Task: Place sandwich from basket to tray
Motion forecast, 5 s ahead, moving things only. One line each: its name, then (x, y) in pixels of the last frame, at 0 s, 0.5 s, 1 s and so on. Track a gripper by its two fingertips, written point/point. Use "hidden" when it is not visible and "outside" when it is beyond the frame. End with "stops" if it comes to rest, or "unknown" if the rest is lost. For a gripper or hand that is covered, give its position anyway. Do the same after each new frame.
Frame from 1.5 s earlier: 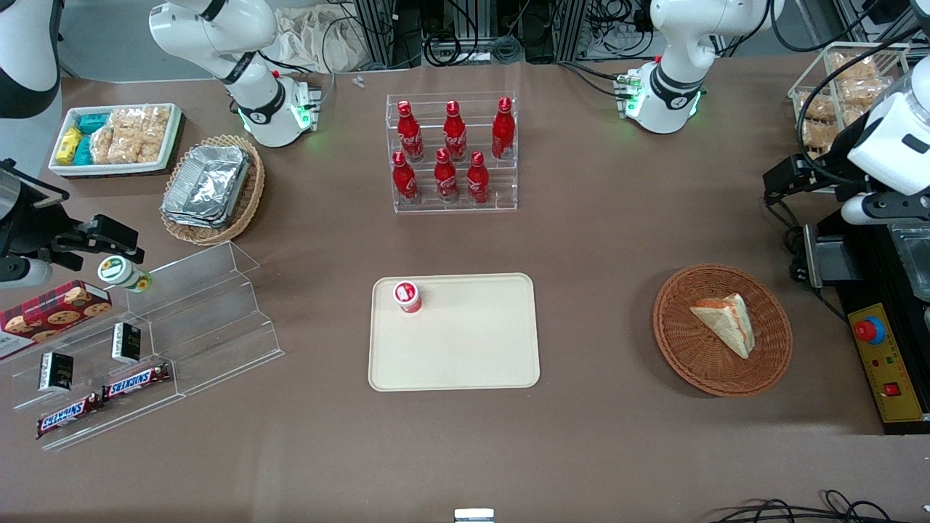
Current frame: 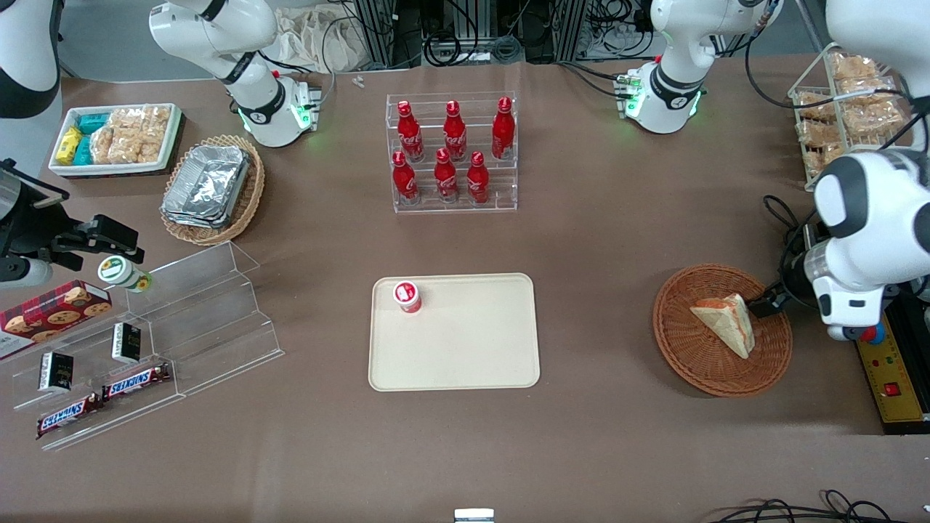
triangular sandwich: (728, 320) (728, 320) (735, 318) (751, 310) (701, 278) (578, 303) (529, 318) (515, 327) stops
gripper: (752, 309)/(780, 279) (726, 325)/(750, 297) (726, 322)/(737, 307) (748, 308)/(754, 302) (691, 269)/(701, 266) (567, 283)/(578, 283) (514, 307)/(523, 307) (510, 320)/(524, 320) (503, 326)/(543, 327) (592, 312)/(643, 305) (662, 276)/(717, 273)

